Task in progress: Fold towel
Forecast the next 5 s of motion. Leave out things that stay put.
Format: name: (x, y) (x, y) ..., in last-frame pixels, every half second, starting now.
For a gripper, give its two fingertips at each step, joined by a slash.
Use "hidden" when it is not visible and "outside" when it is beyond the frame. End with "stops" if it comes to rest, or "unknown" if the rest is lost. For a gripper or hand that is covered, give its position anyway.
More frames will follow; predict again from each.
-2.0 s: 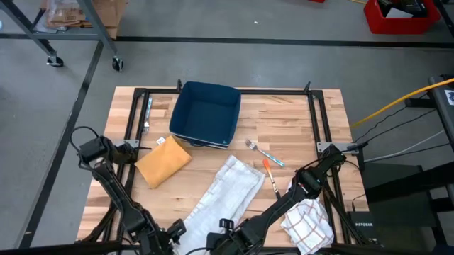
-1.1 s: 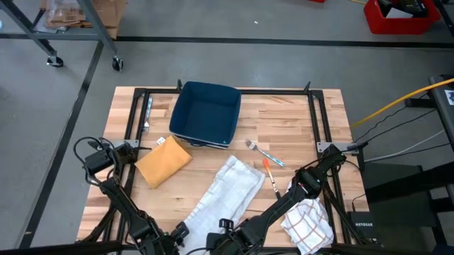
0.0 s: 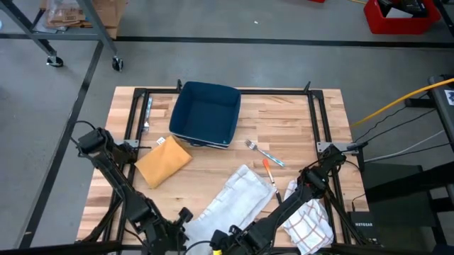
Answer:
white towel: (226, 214) (226, 214) (227, 215) (229, 220) (227, 221) (223, 219) (221, 218) (215, 214) (209, 211) (211, 210) (214, 209)
robot's left gripper: (188, 241)/(187, 241) (180, 232)/(180, 232) (190, 226)/(190, 226) (192, 227)/(192, 227) (186, 223)/(186, 223) (178, 216)/(178, 216) (177, 215)/(177, 215) (174, 212)/(174, 213) (166, 204)/(166, 204) (179, 210)/(179, 210) (195, 211)/(195, 211)
robot's right gripper: outside (212, 252)/(212, 252) outside outside outside (220, 244)/(222, 242) (242, 222)/(244, 220) (231, 216)/(232, 215) (207, 208)/(209, 207) (203, 221)/(204, 219) (204, 228)/(205, 226)

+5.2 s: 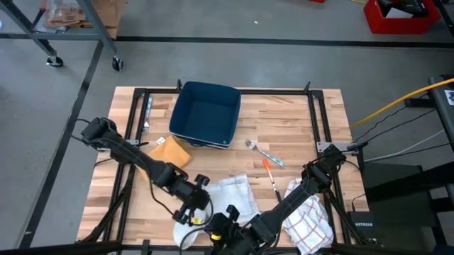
white towel: (216, 208) (223, 205) (226, 203) (226, 202) (225, 202) (222, 203) (216, 203) (213, 203) (213, 202) (214, 200) (208, 193)
robot's left gripper: (202, 207)/(202, 207) (216, 196)/(216, 196) (224, 189)/(223, 192) (225, 178)/(223, 186) (200, 189)/(197, 194) (193, 195)/(192, 198) (189, 213)/(187, 216) (190, 227)/(190, 229) (201, 215)/(201, 215) (196, 197)/(196, 197) (189, 192)/(189, 193)
robot's right gripper: (204, 230)/(206, 227) (206, 232)/(207, 230) (205, 233)/(206, 231) (211, 239)/(212, 237) (240, 218)/(242, 216) (246, 209)/(247, 208) (237, 195)/(238, 193) (226, 184)/(227, 183) (224, 221)/(225, 219) (227, 222)/(228, 220) (225, 204)/(226, 203)

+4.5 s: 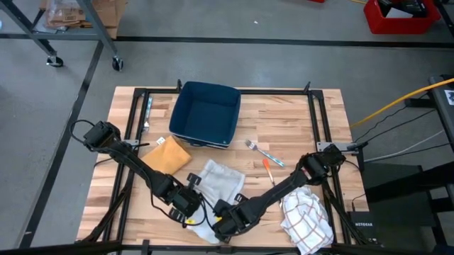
white towel: (214, 200) (208, 193) (204, 194) (204, 193) (204, 193) (204, 193) (204, 193) (204, 193) (204, 201) (192, 224) (191, 230)
robot's left gripper: (196, 197)/(196, 197) (189, 192)/(189, 193) (187, 193)/(187, 193) (179, 200)/(176, 206) (175, 204)/(168, 212) (175, 209)/(167, 216) (179, 207)/(172, 212) (181, 209)/(175, 215) (176, 216)/(175, 217) (157, 247)/(156, 247) (160, 248)/(160, 249)
robot's right gripper: (227, 222)/(228, 220) (225, 204)/(226, 203) (217, 211)/(218, 209) (210, 231)/(211, 228) (203, 241)/(205, 233) (206, 245)/(206, 234) (208, 242)/(208, 232) (207, 235)/(208, 225) (207, 240)/(207, 239) outside (204, 254)/(204, 254)

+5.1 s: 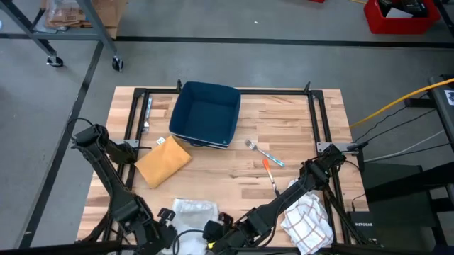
white towel: (192, 230) (194, 225) (188, 214) (184, 210) (182, 209) stops
robot's left gripper: (163, 246)/(163, 247) (179, 220)/(179, 220) (174, 202)/(174, 203) (174, 188)/(172, 195) (172, 189)/(171, 195) (170, 195)/(168, 201) (174, 193)/(173, 199) (178, 192)/(177, 198) (173, 202)/(171, 209) (166, 208)/(165, 214) (175, 206)/(174, 212)
robot's right gripper: (207, 250)/(207, 249) (219, 230)/(219, 229) (213, 212)/(213, 211) (210, 215)/(214, 206) (201, 218)/(205, 212) (198, 208)/(201, 202) (206, 202)/(209, 197) (207, 204)/(210, 199) (194, 207)/(197, 201) (199, 205)/(202, 199) (193, 208)/(196, 202)

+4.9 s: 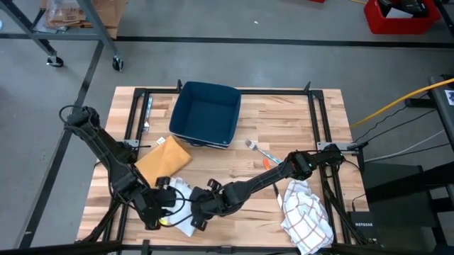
white towel: (182, 206) (182, 205) (179, 203) (179, 203) (180, 203) (181, 203) (181, 203) (181, 203) (180, 200) (180, 196) (179, 196)
robot's left gripper: (173, 206)/(172, 212) (178, 188)/(178, 195) (178, 181)/(178, 187) (177, 180)/(178, 186) (179, 187)/(180, 193) (165, 203)/(166, 207) (164, 220)/(168, 222) (164, 219)/(168, 220) (163, 206)/(167, 208) (168, 199)/(172, 200) (176, 201)/(180, 202)
robot's right gripper: (195, 207)/(198, 201) (199, 200)/(202, 195) (198, 201)/(201, 195) (199, 203)/(202, 198) (197, 197)/(199, 191) (207, 191)/(207, 185) (202, 185)/(202, 180) (199, 189)/(199, 183) (194, 188)/(195, 183) (192, 191)/(193, 186) (191, 200)/(191, 195)

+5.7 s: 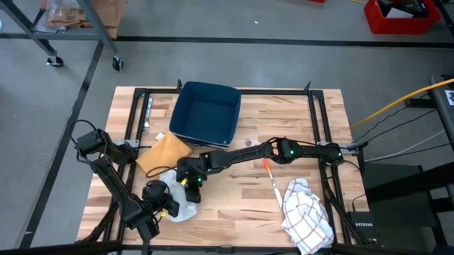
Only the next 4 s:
white towel: (177, 196) (171, 178) (164, 161) (160, 151) stops
robot's left gripper: (178, 193)/(180, 193) (164, 175)/(165, 175) (157, 156)/(157, 156) (154, 149)/(154, 150) (150, 148)/(155, 150) (150, 150)/(152, 151) (151, 149)/(151, 149) (158, 157)/(158, 157) (163, 164)/(164, 164)
robot's right gripper: (184, 201)/(184, 196) (168, 185)/(169, 181) (161, 165)/(163, 161) (167, 157)/(171, 155) (170, 160)/(174, 158) (165, 159)/(169, 157) (164, 165)/(167, 163) (165, 159)/(167, 155) (165, 141)/(168, 137)

